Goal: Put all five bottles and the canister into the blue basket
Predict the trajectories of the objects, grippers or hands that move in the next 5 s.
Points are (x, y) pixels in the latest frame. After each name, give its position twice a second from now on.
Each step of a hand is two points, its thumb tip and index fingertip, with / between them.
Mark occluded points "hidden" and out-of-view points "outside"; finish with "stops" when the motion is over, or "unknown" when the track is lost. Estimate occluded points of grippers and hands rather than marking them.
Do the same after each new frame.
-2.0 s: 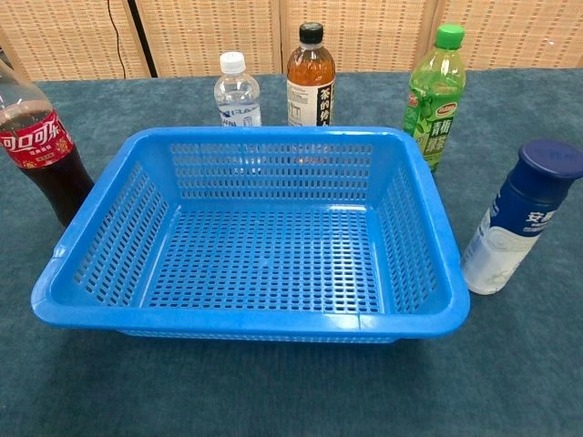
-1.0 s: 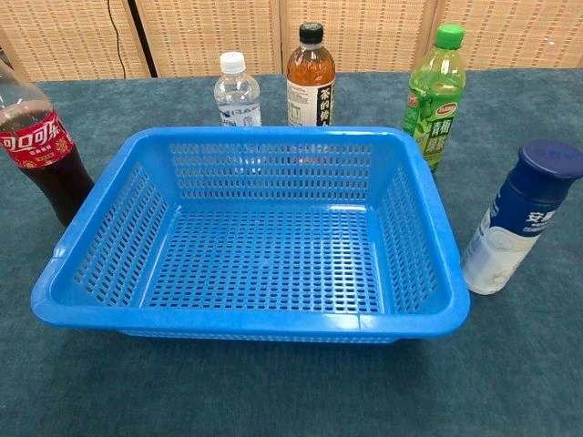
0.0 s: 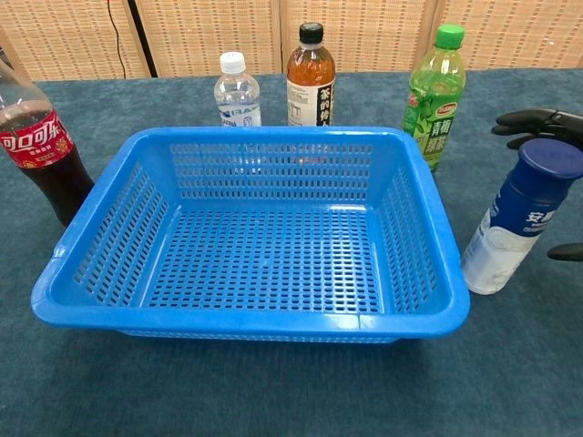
blue and white canister: (520, 215) (535, 218) (528, 106) (402, 89) (391, 235) (388, 249) stops
green tea bottle: (433, 104) (433, 104) (433, 104) (433, 104) (433, 104) (433, 104) (433, 104) (433, 104) (433, 104) (433, 104) (442, 60)
right robot hand: (549, 253)/(497, 120) (540, 221)/(530, 171) (554, 101)/(541, 47) (405, 93)/(388, 40) (389, 261)/(362, 186) (449, 202)/(391, 48) (571, 41)/(581, 0) (492, 88)/(498, 3) (434, 110)/(443, 40) (411, 108)/(428, 58) (417, 49)/(438, 12)

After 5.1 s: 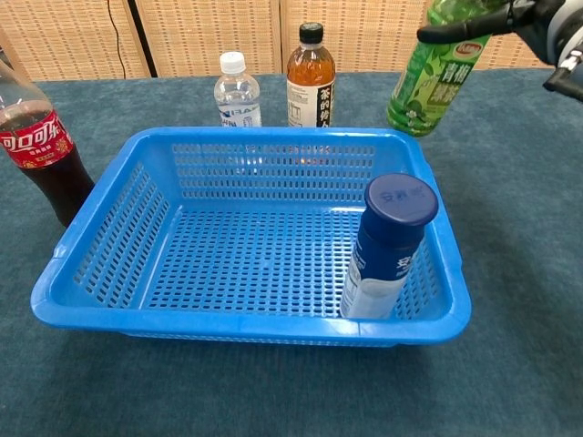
green tea bottle: (445, 49) (388, 42) (375, 117) (365, 177) (335, 184) stops
amber tea bottle with black cap: (311, 96) (311, 96) (311, 96) (311, 96) (311, 96) (311, 96) (311, 96) (309, 95) (305, 79) (329, 26) (372, 45)
right robot hand: (419, 35)/(442, 0) (366, 6)/(381, 0) (353, 106)/(351, 58) (398, 143)/(373, 65) (424, 53)/(429, 0) (383, 78)/(385, 4) (330, 89)/(336, 23) (309, 88)/(314, 38) (305, 68)/(313, 38) (339, 5)/(340, 0) (389, 19)/(375, 0)

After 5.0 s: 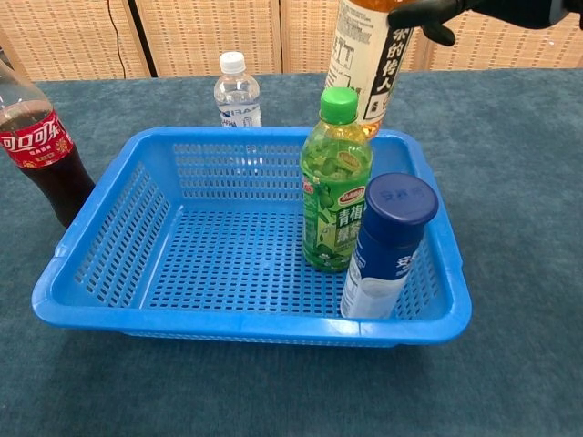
green tea bottle: (335, 184) (330, 196) (329, 198) (327, 210) (315, 225) stops
amber tea bottle with black cap: (372, 45) (382, 88) (376, 141) (283, 177) (258, 239) stops
Coca-Cola bottle: (37, 140) (37, 140) (37, 140) (37, 140) (37, 140) (37, 140) (37, 139) (20, 112) (45, 61) (138, 93) (213, 133)
left robot hand: outside outside outside outside outside (31, 178)/(27, 89) (54, 164)/(53, 109) (31, 109)/(34, 72) (49, 45)/(72, 27) (143, 91)/(158, 35) (195, 117)/(197, 27)
right robot hand: (389, 19)/(375, 0) (399, 74)/(373, 18) (413, 127)/(375, 70) (503, 82)/(502, 25) outside outside outside outside outside outside outside

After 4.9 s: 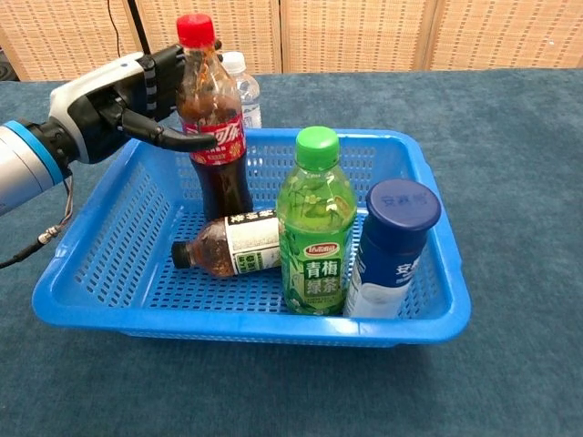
clear water bottle: (240, 115) (240, 115) (240, 115) (241, 107) (243, 84) (134, 31) (27, 36) (87, 140) (182, 237) (137, 266) (133, 268)
left robot hand: (215, 142)/(219, 45) (173, 82)/(171, 6) (200, 95)/(199, 33) (229, 104)/(235, 59) (252, 83)/(258, 55) outside outside (81, 154)/(138, 124) (184, 261)/(251, 196) (97, 230)/(185, 99) outside

